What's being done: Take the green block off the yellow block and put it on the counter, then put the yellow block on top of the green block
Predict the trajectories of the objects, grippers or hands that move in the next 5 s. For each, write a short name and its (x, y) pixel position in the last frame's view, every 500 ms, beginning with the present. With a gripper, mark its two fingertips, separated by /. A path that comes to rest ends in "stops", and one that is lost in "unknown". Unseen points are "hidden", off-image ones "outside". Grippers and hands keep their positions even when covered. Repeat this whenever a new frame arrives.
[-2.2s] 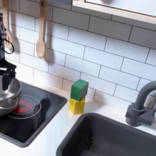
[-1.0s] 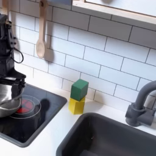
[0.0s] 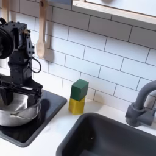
gripper: (13, 100)/(33, 104) (11, 88)/(31, 92) outside/(21, 83) outside/(0, 79) outside outside outside outside outside outside outside

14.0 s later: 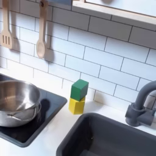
gripper: outside outside outside outside outside outside/(5, 95) outside/(14, 94) (10, 90)/(27, 95) (28, 97)/(44, 103) (34, 96)/(50, 101) (42, 94)/(58, 98)

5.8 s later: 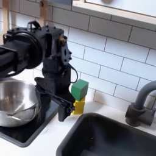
gripper: (50, 104)/(66, 115) (61, 102)/(80, 109) (64, 95)/(83, 99) (64, 92)/(82, 96) (66, 90)/(84, 94) (67, 94)/(84, 98) (71, 97)/(81, 99) (66, 97)/(84, 101) (67, 92)/(85, 95) (71, 90)/(89, 93) (71, 90)/(85, 92)

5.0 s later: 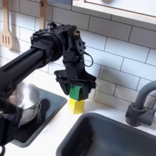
green block: (78, 90) (74, 90) (71, 93) (59, 96) (45, 106) (29, 124) (32, 130) (39, 133) (41, 134) (42, 136) (42, 137)
gripper: (71, 90)/(85, 92) (70, 91)/(79, 92) (69, 93)/(78, 94) (60, 90)/(70, 91) (41, 106)/(50, 109) (28, 123)/(38, 126) (34, 128)/(44, 131) (40, 130)/(49, 134) (41, 134)/(51, 138) (40, 131)/(57, 138) (38, 131)/(57, 139)

